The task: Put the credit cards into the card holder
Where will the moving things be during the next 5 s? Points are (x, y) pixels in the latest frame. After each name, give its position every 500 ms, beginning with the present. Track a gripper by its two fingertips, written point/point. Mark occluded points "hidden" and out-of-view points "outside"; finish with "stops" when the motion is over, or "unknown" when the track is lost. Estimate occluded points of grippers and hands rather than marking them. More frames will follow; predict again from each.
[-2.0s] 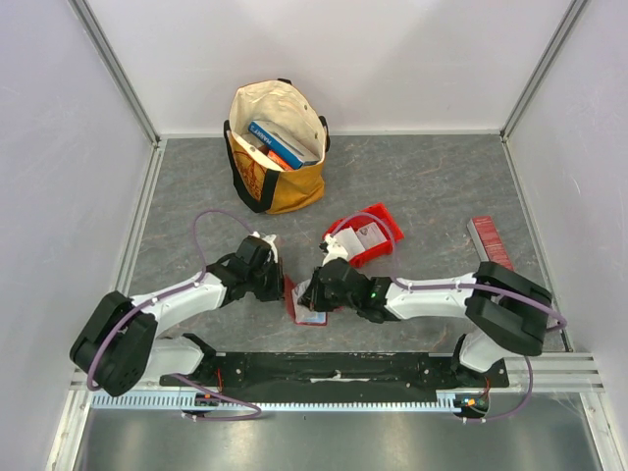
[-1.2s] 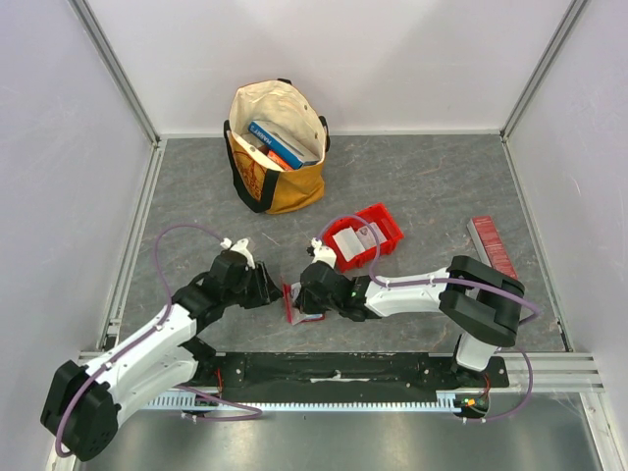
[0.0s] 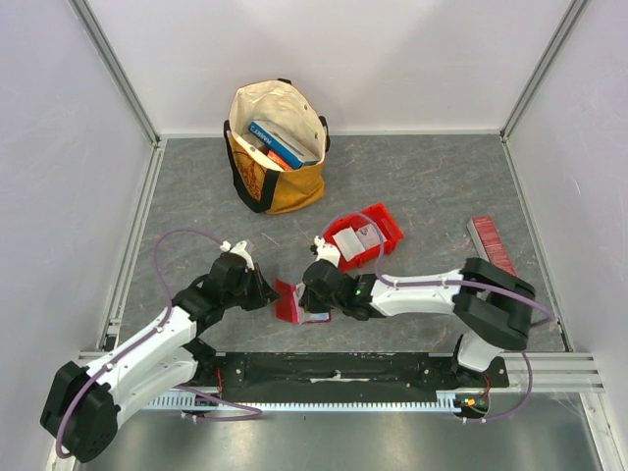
silver credit card: (302, 295) (328, 297) (330, 299) (324, 297) (312, 293) (311, 284) (336, 298) (329, 299) (309, 295) (300, 294) (316, 302)
robot's right gripper: (302, 302)/(302, 302) (328, 291)/(328, 291) (332, 295)/(332, 295) (330, 298)/(330, 298) (311, 297)/(311, 297) (312, 280)/(312, 280) (335, 295)/(335, 295) (332, 296)/(332, 296) (315, 295)/(315, 295) (301, 294)/(301, 294) (314, 301)/(314, 301)

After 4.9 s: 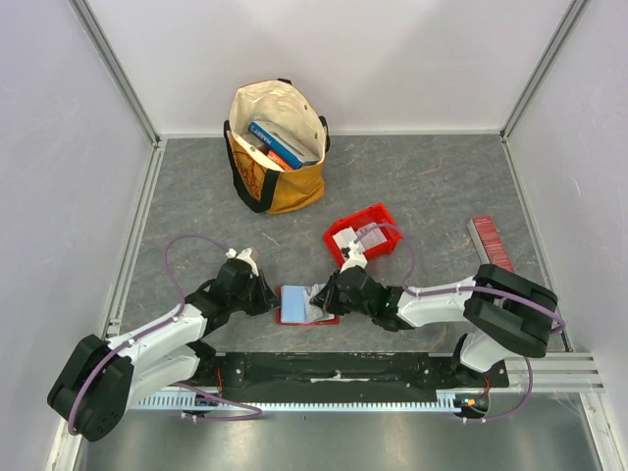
silver credit card: (316, 302) (316, 302) (315, 303) (314, 305) (310, 304) (299, 302) stops
robot's right gripper: (312, 301)/(312, 301) (310, 300)/(310, 300) (306, 300)/(306, 300) (302, 295)/(315, 298) (307, 299)/(319, 300) (296, 302)/(303, 302) (314, 257)/(333, 257) (342, 229)/(366, 228) (340, 238)/(364, 237) (339, 239)/(359, 239) (343, 237)/(358, 237)

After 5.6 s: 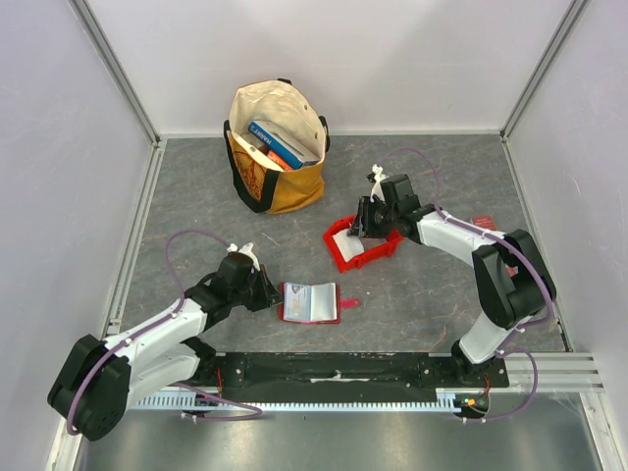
silver credit card: (370, 235) (364, 234) (363, 232) (369, 244) (376, 280) (375, 293) (369, 292) (331, 288) (299, 289) (294, 286) (294, 287)
robot's right gripper: (349, 234)/(356, 234) (353, 232)/(355, 232) (360, 225)/(360, 225) (372, 218)/(372, 218) (379, 285)/(379, 285) (374, 292)/(374, 292) (376, 298)/(376, 298) (335, 285)/(335, 285) (296, 288)/(296, 288) stops

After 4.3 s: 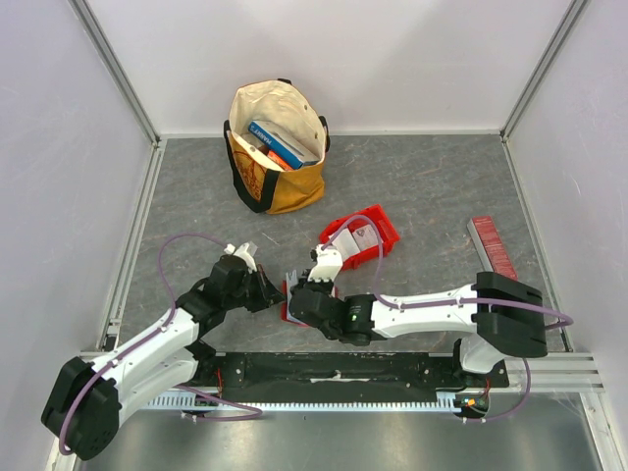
silver credit card: (293, 286) (294, 287) (294, 287) (295, 287) (295, 287) (294, 287) hidden hidden hidden (317, 299) (316, 302)
robot's left gripper: (286, 298)/(286, 298) (286, 298)/(286, 298) (286, 298)/(286, 298) (286, 298)/(286, 298) (286, 298)/(286, 298) (286, 298)/(286, 298) (285, 300)/(285, 300) (286, 298)/(286, 298) (285, 301)/(285, 301) (282, 308)/(282, 308) (282, 310)/(282, 310)
robot's right gripper: (293, 287)/(293, 287) (293, 289)/(293, 289) (294, 290)/(294, 290) (295, 288)/(295, 288) (294, 287)/(294, 287) (294, 288)/(294, 288) (291, 289)/(291, 289) (293, 295)/(293, 295) (304, 296)/(304, 296) (327, 303)/(327, 303) (310, 301)/(310, 301)

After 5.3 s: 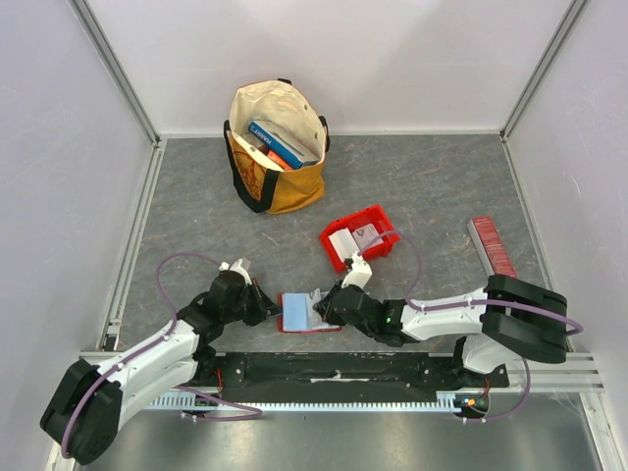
silver credit card: (315, 305) (315, 306) (319, 305) (320, 307) (317, 305) (315, 306) (313, 307) (311, 307) (310, 307) (307, 308) (300, 309)
robot's right gripper: (316, 306)/(316, 306) (315, 306)/(315, 306) (318, 306)/(318, 306) (320, 307)/(320, 307) (317, 306)/(317, 306) (317, 305)/(317, 305) (313, 308)/(313, 308) (309, 305)/(309, 305) (306, 305)/(311, 306) (307, 305)/(318, 305) (296, 307)/(303, 307)

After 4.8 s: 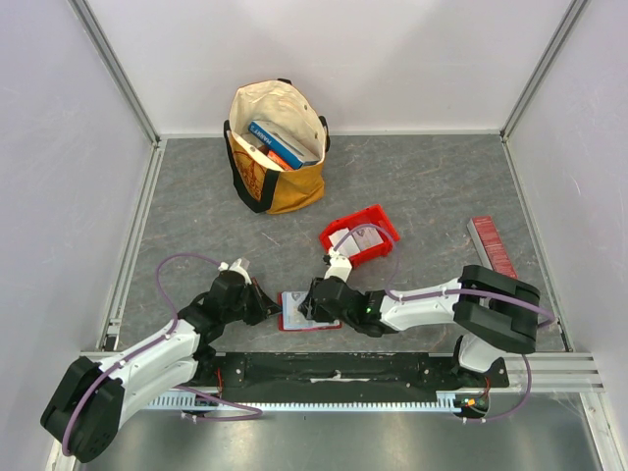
robot's right gripper: (300, 307)/(308, 307) (294, 307)/(303, 307) (295, 306)/(305, 306) (299, 298)/(313, 296) (337, 226)/(361, 226) (335, 237)/(357, 236) (335, 239)/(352, 238) (339, 236)/(349, 236) (346, 233)/(347, 233) (355, 223)/(355, 223) (368, 237)/(368, 237)

